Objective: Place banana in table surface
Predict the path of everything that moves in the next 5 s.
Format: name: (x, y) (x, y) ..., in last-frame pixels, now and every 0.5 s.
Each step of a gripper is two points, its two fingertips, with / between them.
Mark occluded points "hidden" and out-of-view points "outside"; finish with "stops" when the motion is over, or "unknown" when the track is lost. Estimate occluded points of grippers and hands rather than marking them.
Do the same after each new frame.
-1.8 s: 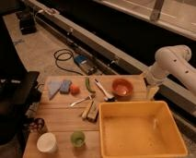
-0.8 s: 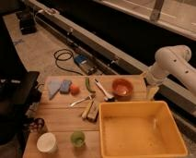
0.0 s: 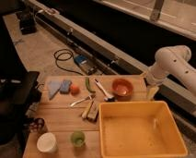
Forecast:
robot's right gripper: (147, 98)/(139, 78) (147, 98)/(139, 78) (140, 92)/(128, 73) (122, 91)/(106, 73) (121, 91)/(105, 73) (111, 86)/(93, 72) (90, 88)/(70, 78) (88, 89)/(68, 80) (86, 94)/(66, 85) (84, 100)/(66, 92) (84, 100)/(66, 93)

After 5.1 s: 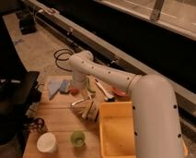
yellow banana: (87, 110) (87, 110) (87, 110) (87, 111) (87, 112) (87, 113) (82, 111) (80, 107) (78, 101) (74, 94) (71, 96)
robot's right gripper: (85, 100)/(66, 93) (86, 105)/(69, 97) (88, 108)/(70, 101) (88, 109)/(71, 101) (88, 112)/(72, 104) (86, 113)/(75, 108) (82, 110)/(80, 109) (82, 109)/(80, 109) (78, 100)/(77, 100) (74, 93)/(73, 93) (72, 97)/(68, 94)

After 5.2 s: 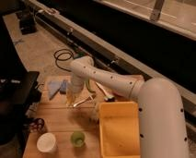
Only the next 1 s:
yellow banana: (70, 100) (72, 112) (76, 116)
robot's right gripper: (73, 102)/(66, 97) (80, 115)/(66, 106) (82, 119)/(69, 109)

